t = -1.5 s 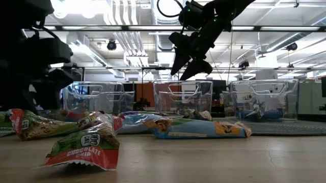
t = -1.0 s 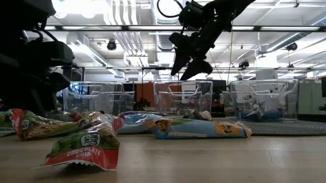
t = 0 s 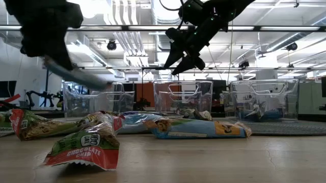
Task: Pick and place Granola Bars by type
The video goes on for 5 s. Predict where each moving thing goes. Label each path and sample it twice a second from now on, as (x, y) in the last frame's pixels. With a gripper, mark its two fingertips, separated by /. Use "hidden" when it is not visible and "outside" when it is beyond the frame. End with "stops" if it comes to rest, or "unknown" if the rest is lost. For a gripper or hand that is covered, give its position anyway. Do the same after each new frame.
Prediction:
blue and red granola bar: (76, 76) (96, 59) (115, 42) (146, 54) (172, 70) (181, 112) stops
robot's left gripper: (72, 68)/(73, 67) (94, 42)/(96, 40) (109, 37)/(111, 35) (142, 53)/(144, 50) (167, 71)/(169, 69) (169, 76)/(175, 72) (168, 62)/(174, 57) (156, 56)/(162, 52) (130, 56)/(136, 54) (107, 62)/(113, 59) (44, 72)/(52, 67)
robot's right gripper: (165, 69)/(172, 74) (162, 45)/(167, 51) (169, 22)/(174, 27) (176, 19)/(181, 24) (185, 21)/(189, 25) (199, 20)/(202, 25) (212, 25)/(216, 32) (201, 22)/(206, 31) (185, 23)/(190, 34) (181, 26)/(186, 38) (177, 31)/(182, 43)

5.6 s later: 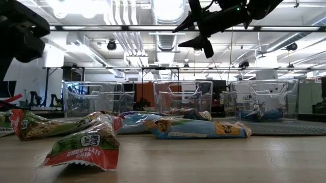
green granola bar: (7, 124) (7, 124) (6, 125) (7, 124) (15, 111) (53, 73) (85, 66) (99, 81) (102, 96) (100, 111) (100, 114)
robot's left gripper: outside outside/(16, 108) (14, 112)/(39, 101) outside/(29, 124) (2, 134)/(17, 129) (75, 62)/(79, 59) (90, 67)/(93, 66) (96, 80)/(99, 80) (97, 84)/(103, 83) (101, 45)/(107, 40) (97, 28)/(102, 21)
robot's right gripper: (172, 34)/(177, 46) (172, 35)/(177, 46) (172, 34)/(177, 46) (172, 34)/(177, 46) (172, 34)/(177, 45) (172, 23)/(176, 35) (173, 26)/(177, 37) (173, 26)/(177, 38) (173, 25)/(177, 37) (172, 19)/(174, 32) (161, 22)/(163, 35)

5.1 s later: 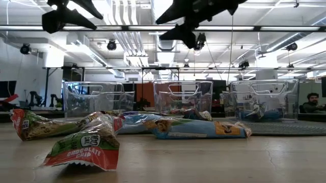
yellow granola bar: (127, 117) (127, 117) (127, 117) (127, 117) (127, 117) (127, 117) (127, 117) (127, 117) (130, 117) (121, 90) (103, 64)
robot's left gripper: (96, 26)/(100, 18) (78, 18)/(80, 8) (73, 21)/(75, 12) (73, 21)/(75, 12) (72, 23)/(74, 14) (68, 28)/(70, 20) (68, 28)/(70, 20) (68, 30)/(70, 22) (67, 36)/(69, 28) (67, 34)/(69, 26) (69, 28)/(71, 21)
robot's right gripper: (156, 25)/(159, 38) (138, 57)/(143, 68) (131, 86)/(134, 90) (125, 110)/(127, 109) (128, 108)/(131, 106) (125, 101)/(129, 98) (131, 111)/(135, 108) (126, 121)/(132, 118) (129, 126)/(135, 122) (128, 105)/(130, 105) (108, 55)/(111, 58)

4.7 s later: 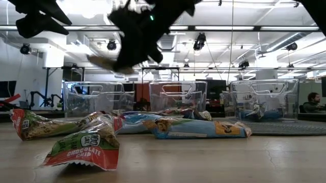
yellow granola bar: (110, 65) (98, 63) (91, 99) (88, 114) stops
dark blue and tan granola bar: (201, 116) (201, 116) (201, 116) (201, 116) (200, 116) (200, 116) (199, 116) (175, 87) (138, 53) (113, 77) (105, 106)
robot's right gripper: (117, 69)/(119, 70) (97, 64)/(100, 68) (97, 68)/(106, 75) (171, 65)/(179, 66) (201, 81)/(214, 83) (193, 103)/(210, 107) (187, 123)/(204, 126) (193, 110)/(196, 110) (132, 52)/(134, 54) (105, 81)/(109, 84) (102, 64)/(113, 74)

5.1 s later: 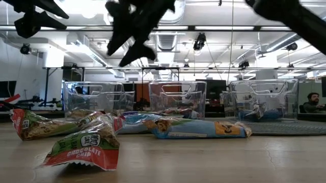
light blue Quaker granola bar: (198, 129) (198, 129) (198, 129) (198, 129) (198, 129) (198, 129) (198, 129) (190, 130) stops
robot's left gripper: (68, 29)/(70, 22) (67, 32)/(69, 25) (67, 32)/(69, 25) (67, 32)/(69, 25) (66, 32)/(69, 25) (66, 32)/(69, 25) (65, 39)/(69, 32) (65, 39)/(68, 32) (66, 39)/(68, 32) (65, 41)/(68, 34) (79, 40)/(82, 29)
robot's right gripper: (109, 56)/(120, 66) (167, 56)/(162, 63) (147, 52)/(153, 55) (201, 78)/(196, 81) (209, 102)/(198, 104) (205, 114)/(194, 113) (200, 135)/(190, 131) (187, 118)/(186, 120) (163, 69)/(163, 70) (223, 119)/(221, 120) (260, 119)/(251, 116)

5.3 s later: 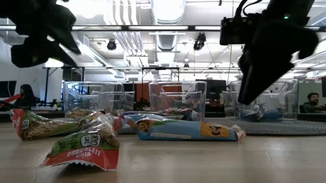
green and red granola bar: (52, 125) (52, 125) (52, 125) (52, 125) (52, 125) (52, 125) (54, 125) (79, 93) (124, 63) (164, 65) (179, 81)
robot's left gripper: (75, 60)/(79, 52) (78, 63)/(84, 55) (57, 90)/(64, 83) (36, 105)/(44, 98) (40, 108)/(51, 100) (36, 123)/(51, 113) (43, 134)/(55, 129) (55, 115)/(57, 114) (140, 44)/(142, 42) (163, 70)/(164, 69) (173, 89)/(178, 85)
robot's right gripper: (244, 104)/(240, 103) (243, 113)/(236, 113) (253, 124)/(242, 122) (263, 127)/(250, 126) (263, 129)/(250, 128) (262, 129)/(249, 128) (264, 131)/(251, 130) (264, 132)/(252, 131) (254, 125)/(252, 126) (233, 115)/(240, 119) (231, 113)/(239, 118)

